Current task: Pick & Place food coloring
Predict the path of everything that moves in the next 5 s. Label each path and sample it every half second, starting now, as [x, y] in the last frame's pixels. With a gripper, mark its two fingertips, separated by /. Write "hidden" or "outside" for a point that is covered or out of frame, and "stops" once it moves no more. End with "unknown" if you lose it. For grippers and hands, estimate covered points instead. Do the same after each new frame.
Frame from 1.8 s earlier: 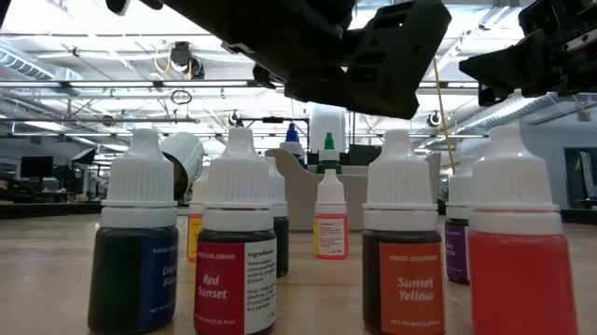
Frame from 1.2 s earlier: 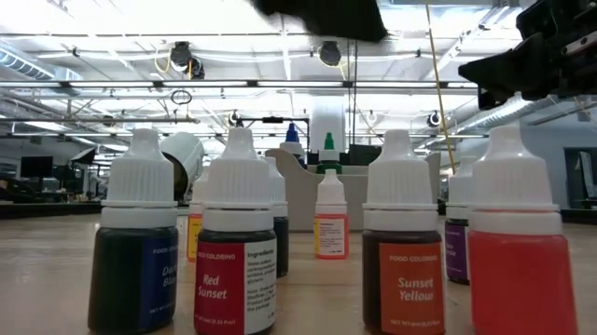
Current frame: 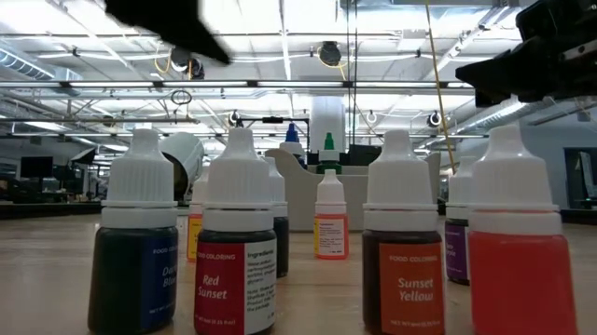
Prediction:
robot's left gripper: [239, 58]/[226, 50] outside [207, 14]/[206, 14] [210, 21]/[208, 19] [211, 36]/[208, 34] [206, 59]/[203, 58] [206, 58]/[203, 57] [206, 58]/[203, 57] [206, 58]/[203, 57] [203, 55]/[200, 54] [202, 54]/[199, 53]
robot's right gripper: [464, 97]/[464, 97] [469, 93]/[469, 93] [450, 90]/[450, 90] [413, 146]/[413, 146] [378, 165]/[365, 161] [375, 167]/[357, 161] [377, 188]/[358, 180] [373, 202]/[352, 192] [365, 174]/[350, 168] [376, 223]/[359, 215] [375, 230]/[357, 224]

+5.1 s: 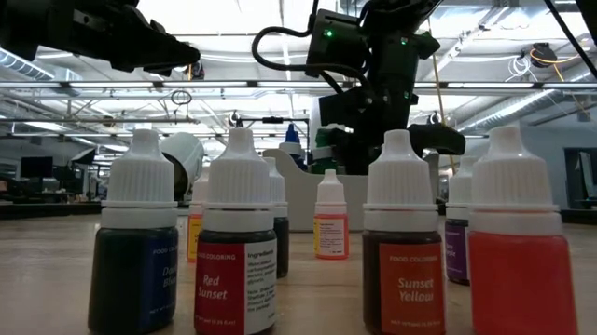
large black-capped food coloring bottle: hidden hidden [365, 156] [363, 79] [361, 2] [322, 10] [303, 6] [298, 1] [289, 0] stops
robot's left gripper: [202, 54]/[199, 53] [202, 54]/[199, 52] [204, 49]/[200, 47] outside outside outside outside outside outside outside outside
robot's right gripper: [374, 230]/[358, 225] [371, 220]/[361, 216] [371, 172]/[362, 168] [367, 5]/[358, 11] outside [313, 0]/[307, 9] [298, 4]/[293, 14] outside outside outside outside

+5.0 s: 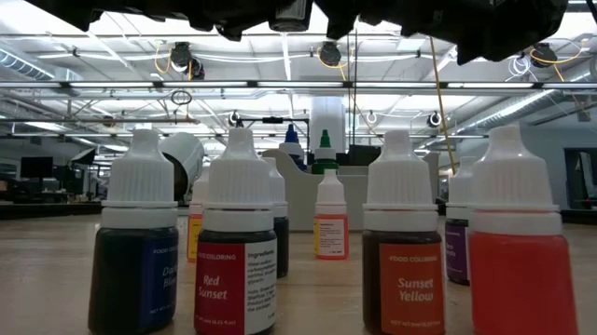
large black-capped food coloring bottle: [292, 2] [294, 6] [296, 10] [304, 28] [323, 65] [342, 102] [343, 128] [329, 146] [323, 157] [324, 164] [325, 170]
robot's left gripper: outside [304, 16]/[302, 10] [305, 20]/[304, 15] [304, 28]/[302, 21] [275, 43]/[275, 54] [243, 2]/[253, 8] stops
robot's right gripper: outside outside outside outside [317, 41]/[313, 50] [337, 86]/[336, 92] [328, 111]/[329, 115] [312, 135]/[314, 137] [308, 147]/[311, 148] [310, 155]/[312, 157] [307, 162]/[311, 164]

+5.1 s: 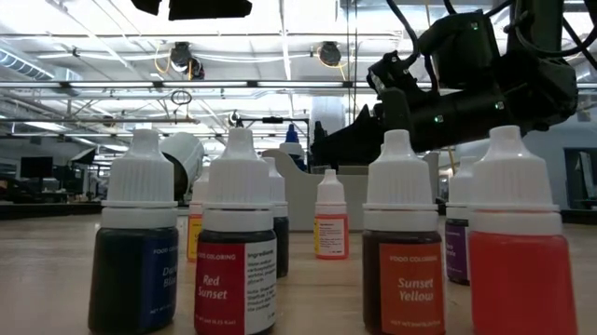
robot's left gripper: [239, 1]/[252, 8] [239, 1]/[252, 8] [239, 1]/[252, 8] [239, 2]/[252, 9] [240, 1]/[253, 6] [241, 3]/[255, 8] [247, 19]/[266, 21] [281, 10]/outside outside [283, 74]/[243, 17] [250, 126]/[228, 109]
robot's right gripper: [308, 166]/[311, 168] [308, 168]/[312, 170] [305, 131]/[310, 134] [351, 76]/[350, 80] [427, 63]/[425, 64] [450, 84]/[450, 84] [452, 82]/[452, 82] [452, 99]/[452, 99] [454, 115]/[454, 115] stops

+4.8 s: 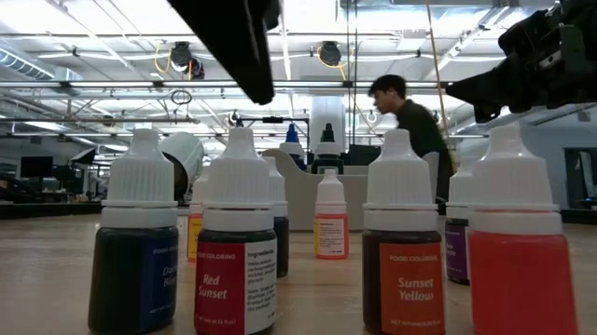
small yellow-labeled food coloring bottle: [203, 220] [203, 220] [203, 220] [203, 220] [203, 220] [200, 219] [307, 97] [373, 69] hidden hidden hidden
robot's left gripper: [267, 106]/[241, 78] [231, 165]/[196, 161] [230, 198]/[199, 197] [232, 203]/[210, 202] [223, 216]/[203, 216] [208, 218]/[197, 219] [315, 72]/[315, 66] [375, 68]/[378, 66] [384, 155]/[387, 155] [381, 194]/[384, 196] [383, 196]/[387, 198]

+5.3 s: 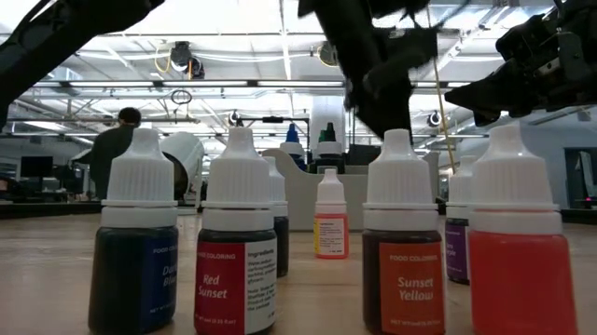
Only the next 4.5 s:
robot's left gripper: [401, 148]/[411, 149] outside outside [190, 79]/[190, 79] [184, 111]/[184, 111] [187, 111]/[186, 111] [186, 112]/[186, 112] stops
robot's right gripper: [453, 123]/[453, 123] [454, 130]/[454, 130] [456, 142]/[456, 142] [453, 128]/[453, 128] [458, 98]/[458, 98] [479, 61]/[472, 64] [593, 31]/[499, 71] outside/[578, 70] outside outside

